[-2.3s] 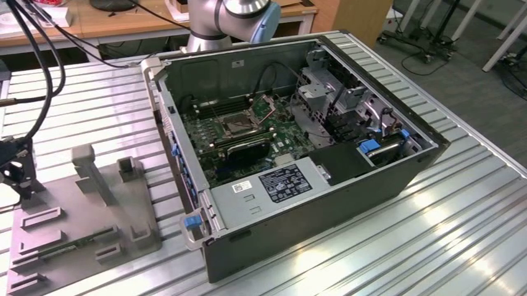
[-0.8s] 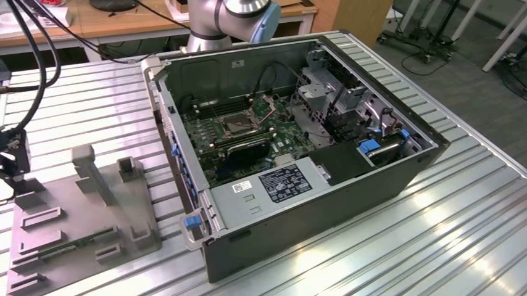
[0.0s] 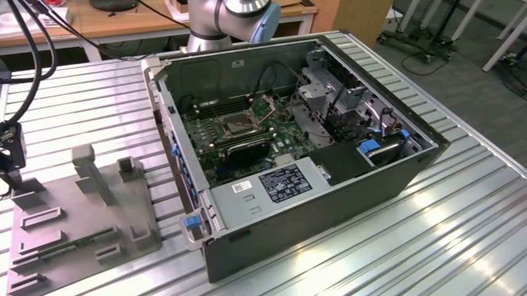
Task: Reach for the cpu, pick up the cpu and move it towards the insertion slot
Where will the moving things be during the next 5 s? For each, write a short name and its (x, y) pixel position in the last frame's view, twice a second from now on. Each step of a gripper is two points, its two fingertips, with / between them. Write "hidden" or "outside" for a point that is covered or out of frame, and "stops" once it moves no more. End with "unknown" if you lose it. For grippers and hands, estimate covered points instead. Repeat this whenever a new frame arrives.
gripper: (18, 184)/outside (16, 182)/outside (15, 181)/outside (15, 181)/outside (15, 181)/outside (12, 178)/outside (10, 176)/outside (9, 175)/outside (8, 174)/outside (6, 172)/outside (3, 170)/outside

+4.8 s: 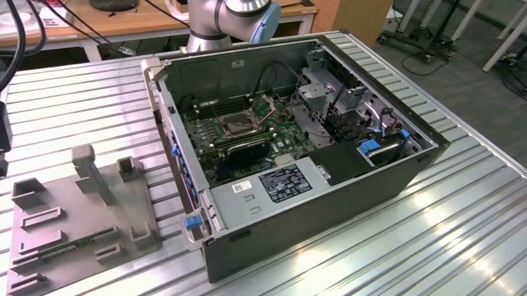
gripper: (5, 171)/outside (2, 168)/outside outside outside outside outside outside outside stops

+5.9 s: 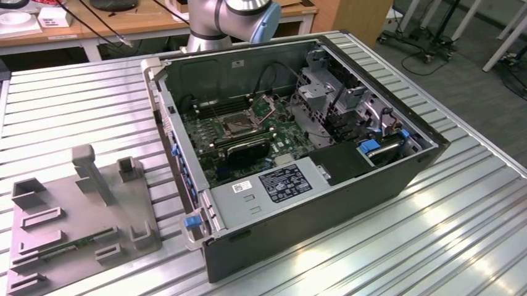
gripper: outside outside outside outside outside outside outside outside outside (4, 130)/outside (10, 129)/outside

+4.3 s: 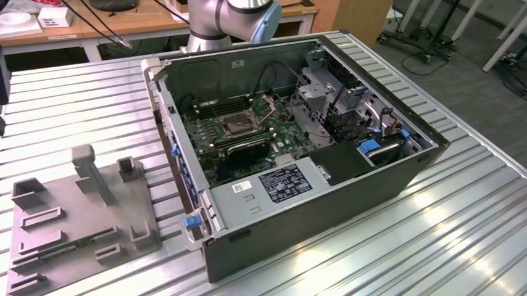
gripper: (1, 130)/outside (8, 129)/outside (11, 129)/outside (8, 125)/outside (7, 122)/outside (9, 122)/outside (15, 121)/outside (18, 120)/outside (20, 119)/outside (28, 118)/outside (35, 117)/outside

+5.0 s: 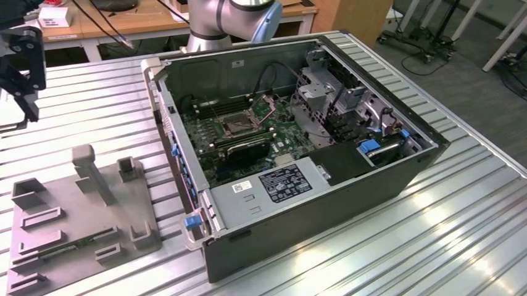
square silver CPU chip: (2, 116) (7, 115) (11, 114) (12, 114) (12, 114) (15, 113) (21, 112) (27, 112) (34, 110) (41, 109) (47, 107)
gripper: (35, 117)/outside (40, 116)/outside (44, 115)/outside (45, 115)/outside (45, 115)/outside (47, 114)/(1, 122) (53, 113)/(7, 121) (59, 112)/(14, 119) (66, 111)/(21, 118) (72, 110)/(28, 117) (77, 109)/(34, 116)

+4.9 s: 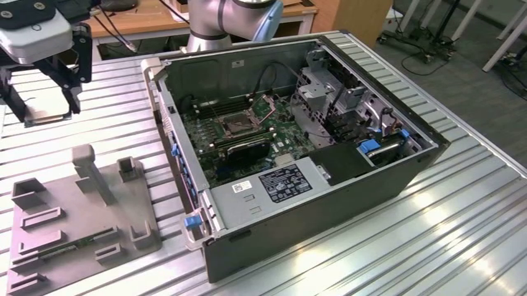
square silver CPU chip: (46, 108) (53, 107) (59, 105) (65, 104) (71, 103) (76, 102) (82, 101) (87, 100) (92, 100) (98, 99) (103, 98)
gripper: (76, 109)/(33, 116) (82, 108)/(39, 115) (87, 107)/(45, 114) (92, 106)/(51, 112) (98, 105)/(57, 111) (102, 104)/(62, 110) (107, 103)/(67, 109) (112, 102)/(72, 108) (117, 101)/(78, 107) (121, 100)/(83, 107) (126, 99)/(88, 106)

